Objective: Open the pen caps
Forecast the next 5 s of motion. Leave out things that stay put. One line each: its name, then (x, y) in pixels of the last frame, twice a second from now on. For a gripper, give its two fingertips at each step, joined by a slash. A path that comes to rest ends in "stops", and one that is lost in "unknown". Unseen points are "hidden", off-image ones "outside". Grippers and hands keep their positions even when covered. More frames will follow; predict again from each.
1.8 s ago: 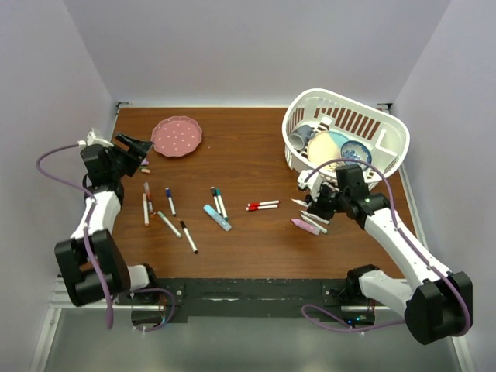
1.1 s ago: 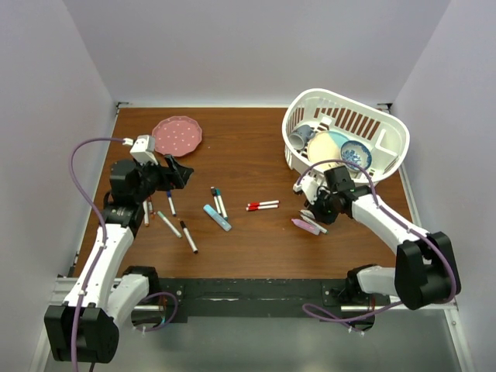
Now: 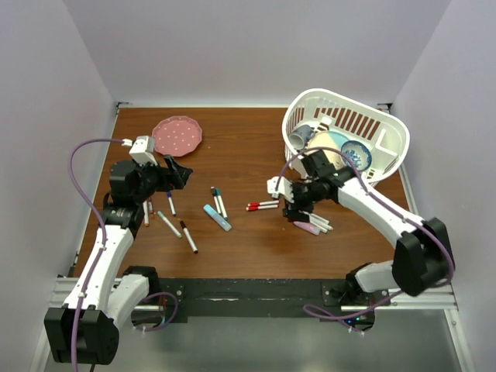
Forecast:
white-barrelled red marker: (263, 203) (263, 203) (263, 203) (263, 203) (263, 203) (259, 200) (253, 197) (253, 197) (227, 173) (194, 145) (230, 175)
red pen cap: (253, 205) (253, 205) (253, 205) (253, 205) (253, 203) (249, 195) (246, 189) (247, 188) (219, 166) (184, 140) (222, 168)
robot's left gripper: (171, 170)/(191, 170) (170, 170)/(190, 170) (170, 170)/(190, 170) (171, 170)/(190, 170) (174, 170)/(194, 171) (202, 201)/(214, 194) (238, 190)/(247, 183) (248, 182)/(248, 182) (235, 164)/(236, 164) (172, 129)/(173, 128) (235, 171)/(236, 171)
robot's right gripper: (289, 220)/(287, 201) (268, 206)/(267, 194) (267, 205)/(266, 197) (266, 205)/(265, 198) (264, 202)/(264, 201) (261, 203)/(261, 202) (253, 201)/(253, 200) (252, 199)/(252, 199) (247, 185)/(247, 184) (255, 210)/(256, 208) (253, 217)/(259, 200)

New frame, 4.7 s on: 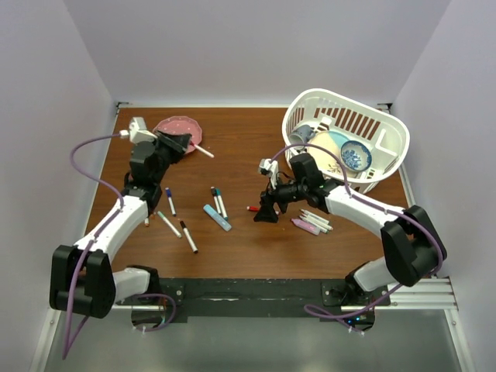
white-barrelled red marker: (200, 149) (250, 193) (261, 198) (250, 182) (262, 205) (276, 202) (284, 198) (292, 199) (300, 209) (303, 213) (303, 213)
red pen cap: (190, 143) (244, 184) (253, 190) (235, 172) (157, 130) (142, 158) (139, 170) (137, 177) hidden hidden hidden
robot's left gripper: (189, 137)/(190, 136) (245, 177)/(246, 177) (253, 181)/(254, 180) (235, 165)/(235, 164) (155, 127)/(155, 125) (140, 154)/(141, 152) (136, 172)/(138, 168) (128, 171)/(137, 157) (165, 161)/(180, 155) (175, 171)/(194, 172) (170, 174)/(192, 174)
robot's right gripper: (254, 219)/(259, 204) (252, 214)/(258, 198) (254, 203)/(255, 202) (244, 185)/(245, 184) (254, 209)/(255, 208) (268, 205)/(269, 204) (275, 202)/(275, 201) (288, 201)/(289, 199) (301, 210)/(304, 206) (298, 218)/(303, 207) (265, 217)/(264, 198)

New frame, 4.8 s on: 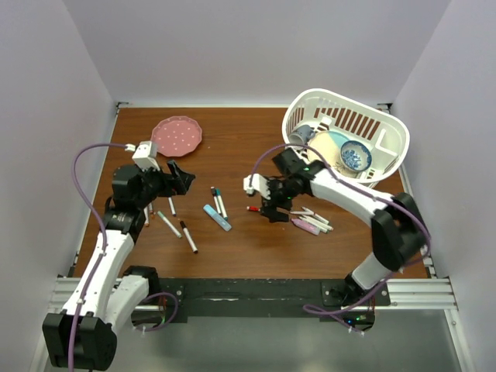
white-barrelled red marker: (263, 210) (263, 210) (263, 212) (261, 210) (260, 206) (262, 202) (257, 187) (255, 184) (261, 202) (269, 215) (273, 211)
red pen cap: (253, 208) hidden (253, 208) (252, 204) hidden hidden hidden hidden hidden hidden (153, 166)
robot's left gripper: (173, 175)/(193, 175) (170, 174)/(192, 174) (193, 197)/(206, 193) (224, 198)/(233, 190) (250, 195)/(258, 188) (258, 192)/(259, 191) (258, 185)/(260, 184) (238, 157)/(240, 156) (149, 120)/(150, 118) (140, 143)/(141, 141) (150, 165)/(152, 163)
robot's right gripper: (271, 220)/(270, 199) (264, 217)/(265, 205) (266, 216)/(266, 215) (259, 211)/(259, 211) (257, 204)/(258, 204) (259, 204)/(260, 201) (257, 201)/(257, 201) (244, 174)/(244, 173) (258, 214)/(258, 213) (264, 214)/(264, 213) (266, 211)/(267, 211)

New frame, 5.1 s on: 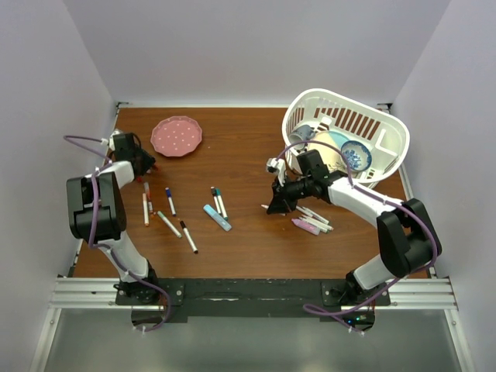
white-barrelled red marker: (274, 210) (291, 209) hidden (308, 215) (308, 215) (308, 215) hidden hidden (308, 215) stops
white-barrelled teal marker: (222, 203) (222, 203) (222, 203) (222, 203) (222, 203) (222, 203) (224, 201) (229, 197) (252, 196) (258, 195) (262, 195)
teal pen cap: (218, 192) (218, 192) (218, 192) (218, 192) hidden hidden hidden hidden (242, 188) (247, 186) (252, 184)
robot's left gripper: (149, 165)/(153, 161) (144, 151)/(156, 141) (181, 170)/(197, 169) (180, 174)/(197, 175) (162, 169)/(184, 168) (160, 169)/(182, 168) (159, 169)/(182, 168) (151, 167)/(174, 164) (202, 186)/(214, 183) (238, 180)/(246, 175) (257, 174)/(260, 173)
robot's right gripper: (268, 211)/(268, 210) (283, 210)/(284, 209) (304, 219)/(305, 216) (300, 214)/(302, 208) (235, 213)/(239, 202) (219, 210)/(228, 199) (225, 209)/(234, 198) (234, 199)/(234, 199) (257, 201)/(257, 201) (262, 197)/(262, 197) (264, 197)/(264, 196)

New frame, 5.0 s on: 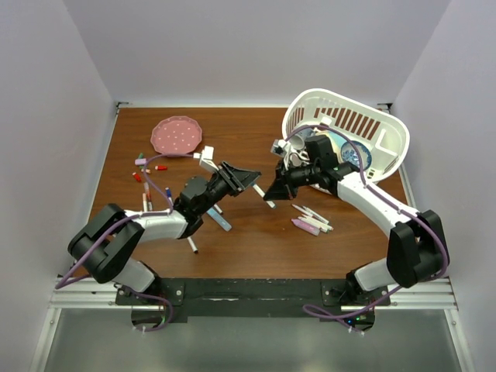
white-barrelled teal marker: (263, 195) (267, 192) (271, 199) (278, 200) (285, 200) (289, 199) (296, 205) (304, 212) (307, 215) stops
teal pen cap: (253, 184) hidden hidden hidden hidden (161, 175) (165, 172) hidden hidden hidden (165, 172)
robot's left gripper: (258, 174)/(260, 173) (266, 169)/(267, 168) (258, 148)/(259, 148) (186, 108)/(187, 107) (163, 167)/(165, 166) (153, 175)/(157, 170) (149, 155)/(161, 144) (171, 169)/(188, 169) (171, 171)/(188, 171) (160, 173)/(179, 170) (158, 182)/(176, 175)
robot's right gripper: (264, 197)/(264, 196) (263, 199)/(267, 190) (262, 196)/(263, 195) (273, 210)/(273, 208) (282, 208)/(283, 205) (286, 206)/(287, 204) (297, 211)/(298, 209) (308, 216)/(310, 212) (301, 211)/(305, 204) (229, 210)/(233, 199) (217, 211)/(224, 202)

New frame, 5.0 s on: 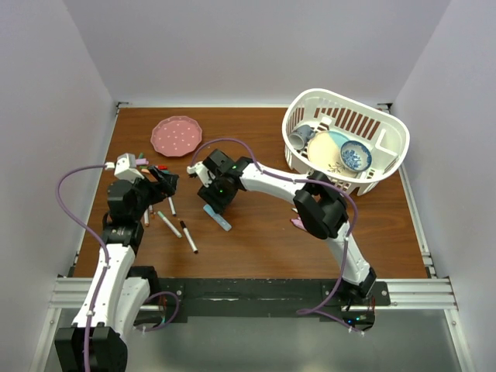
white marker with black cap: hidden (213, 201) (219, 198) (224, 198) (228, 200) (230, 198) (230, 198) (231, 199) (232, 199) (231, 196) (226, 191)
robot's left gripper: (159, 182)/(176, 176) (159, 181)/(177, 175) (160, 184)/(178, 175) (190, 192)/(199, 186) (216, 191)/(220, 188) (223, 187)/(225, 185) (224, 187)/(225, 186) (228, 189)/(229, 189) (230, 190)/(231, 190) (230, 190)/(231, 190) (217, 173)/(218, 172)
robot's right gripper: (216, 211)/(223, 201) (216, 208)/(223, 200) (225, 202)/(225, 201) (233, 204)/(233, 204) (232, 202)/(232, 202) (233, 200)/(234, 200) (232, 205)/(234, 200) (229, 221)/(231, 205) (228, 223)/(230, 208) (228, 214)/(229, 210) (222, 200)/(223, 198)

